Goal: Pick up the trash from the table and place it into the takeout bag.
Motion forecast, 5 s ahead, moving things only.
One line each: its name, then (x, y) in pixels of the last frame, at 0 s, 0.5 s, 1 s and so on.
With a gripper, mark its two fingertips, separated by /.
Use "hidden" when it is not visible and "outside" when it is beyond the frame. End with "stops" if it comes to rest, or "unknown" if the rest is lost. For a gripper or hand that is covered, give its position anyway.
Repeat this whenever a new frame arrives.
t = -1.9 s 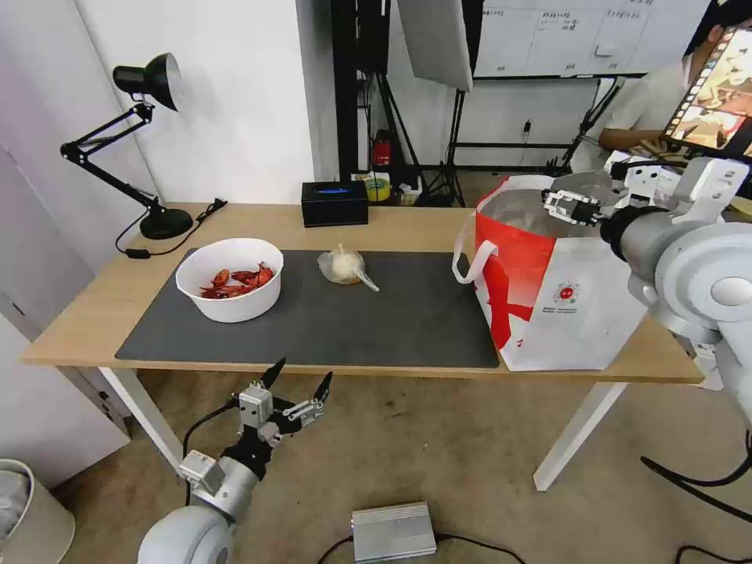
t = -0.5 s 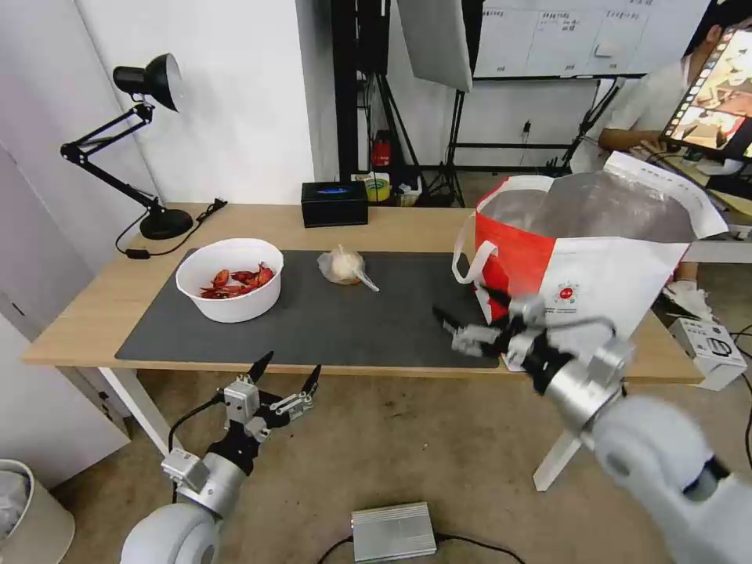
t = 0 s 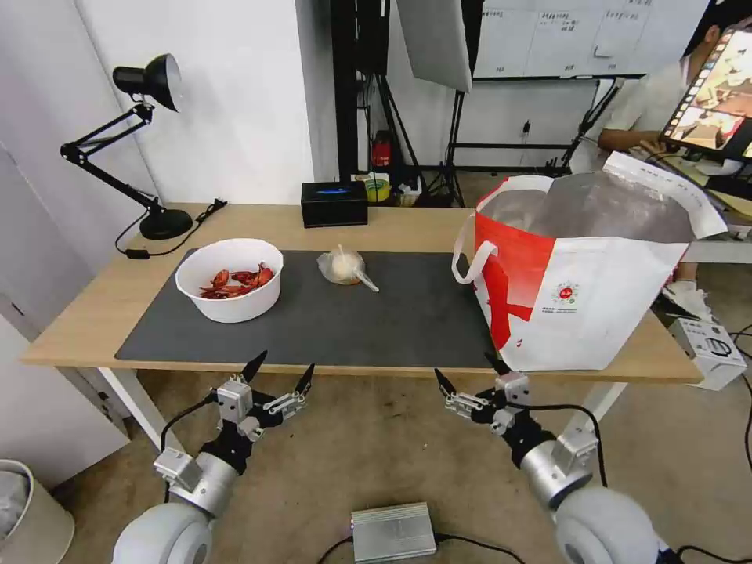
crumpled plastic bag with food scraps: (344, 267) (344, 267) (344, 267) (344, 267) (344, 267) (344, 267) (344, 266) (342, 266) (341, 265) (350, 264) (374, 264)
robot's left gripper: (264, 354)/(313, 367) (263, 360)/(312, 373) (260, 361)/(309, 374) (259, 364)/(307, 376) (257, 365)/(306, 377) (258, 366)/(306, 378) stops
robot's right gripper: (485, 357)/(437, 373) (480, 364)/(431, 379) (460, 332)/(416, 346) (410, 281)/(371, 293) (389, 251)/(350, 261) (376, 241)/(339, 249) (360, 250)/(325, 260) (364, 258)/(331, 270) (356, 259)/(334, 267) (356, 260)/(352, 261) (380, 260)/(379, 260)

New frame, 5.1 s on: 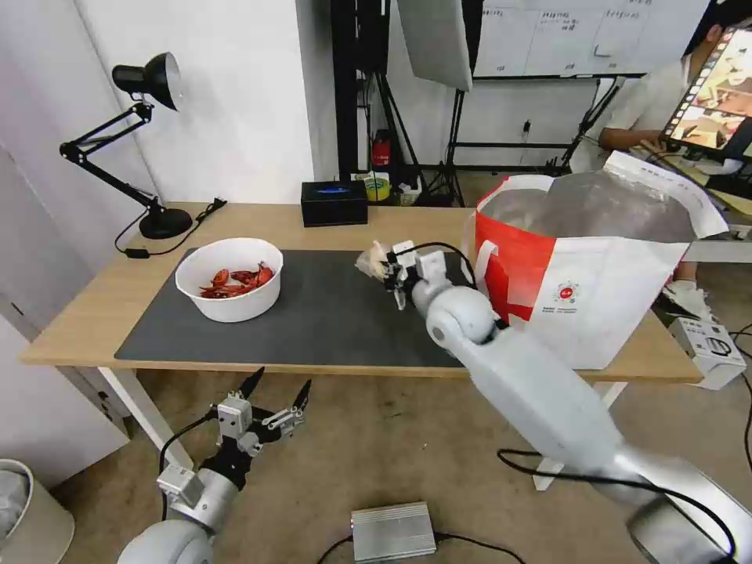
crumpled plastic bag with food scraps: (378, 264) (433, 224) (487, 184) (544, 176) (569, 191) hidden hidden hidden hidden hidden hidden
robot's left gripper: (261, 370)/(310, 383) (268, 373)/(317, 386) (270, 377)/(320, 390) (282, 379)/(331, 394) (280, 378)/(330, 393) (284, 377)/(333, 392) (283, 377)/(333, 393) (288, 379)/(338, 396) (290, 379)/(340, 396) (287, 379)/(336, 396) (276, 374)/(326, 390)
robot's right gripper: (385, 261)/(384, 261) (421, 225)/(420, 226) (492, 175)/(491, 175) (558, 172)/(557, 172) (581, 193)/(579, 192) (584, 210)/(583, 210) (588, 218)/(581, 216) (613, 225)/(571, 217) (627, 223)/(567, 212) (589, 157)/(528, 159) (513, 231)/(459, 244)

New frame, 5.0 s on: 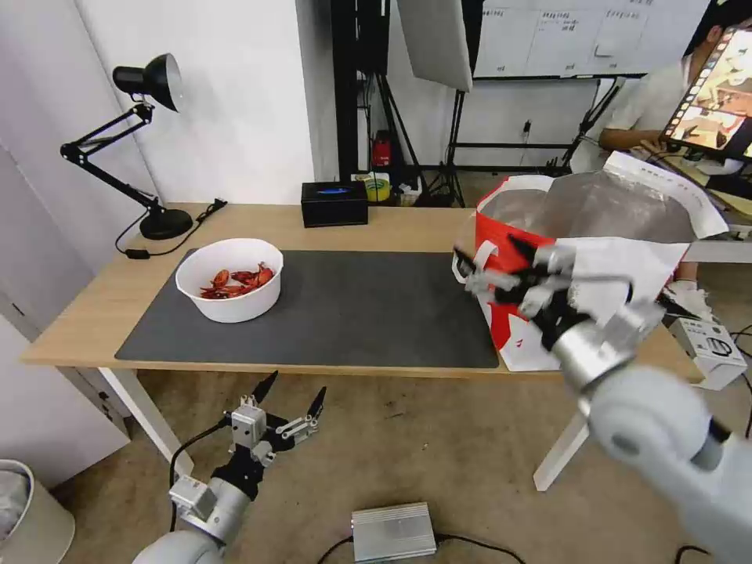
robot's left gripper: (276, 374)/(326, 390) (260, 364)/(309, 380) (248, 364)/(296, 379) (246, 362)/(295, 377) (197, 324)/(249, 331) (145, 272)/(197, 270) (138, 282)/(187, 276) (155, 291)/(199, 280) (171, 291)/(211, 281) (182, 286)/(199, 282) (195, 280)/(195, 280)
robot's right gripper: (513, 231)/(459, 244) (500, 314)/(448, 328) (499, 344)/(446, 356) (496, 358)/(443, 369) stops

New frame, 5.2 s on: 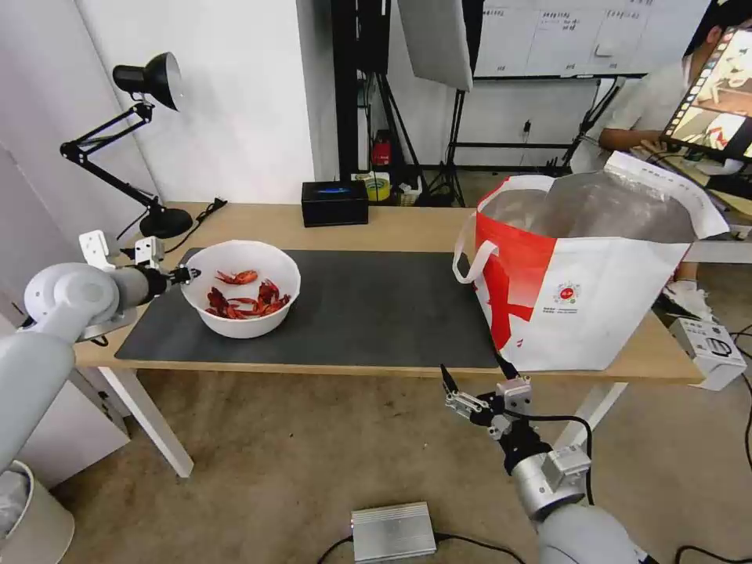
white bowl of crayfish shells: (241, 288) (287, 263) (340, 224) (397, 186) (459, 161) (517, 155) (557, 159) (571, 171) (574, 175) (568, 179) (536, 203)
robot's left gripper: (198, 270)/(198, 270) (241, 238)/(241, 238) (294, 194)/(294, 194) (352, 158)/(352, 158) (407, 131)/(407, 131) (445, 121)/(445, 121) (490, 128)/(490, 128) (520, 142)/(520, 142) (510, 143)/(511, 143) (514, 144)/(514, 144) (500, 149)/(523, 149)

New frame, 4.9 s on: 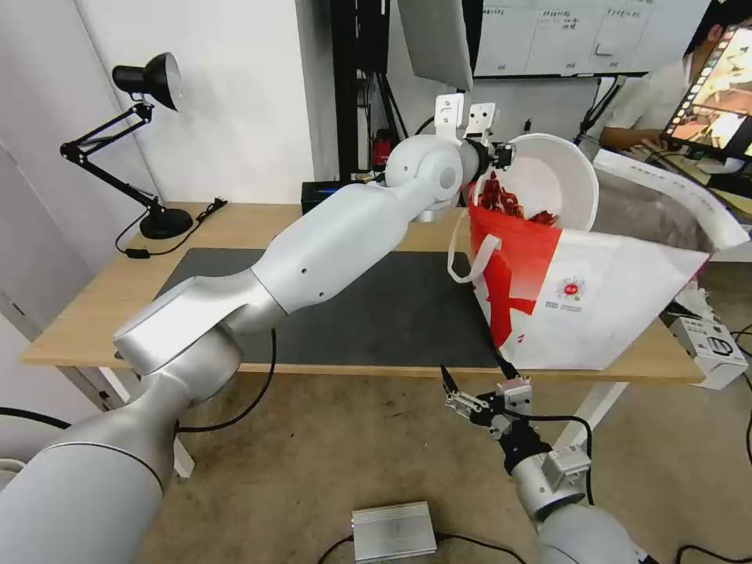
white bowl of crayfish shells: (535, 192) (539, 249) hidden hidden hidden hidden hidden hidden hidden hidden hidden
robot's left gripper: (501, 148)/(518, 148) (497, 151)/(544, 152) (491, 156)/(547, 159) (379, 132)/(429, 143) (251, 201)/(299, 212) (199, 252)/(249, 261) (167, 305)/(218, 309) (160, 351)/(212, 353) stops

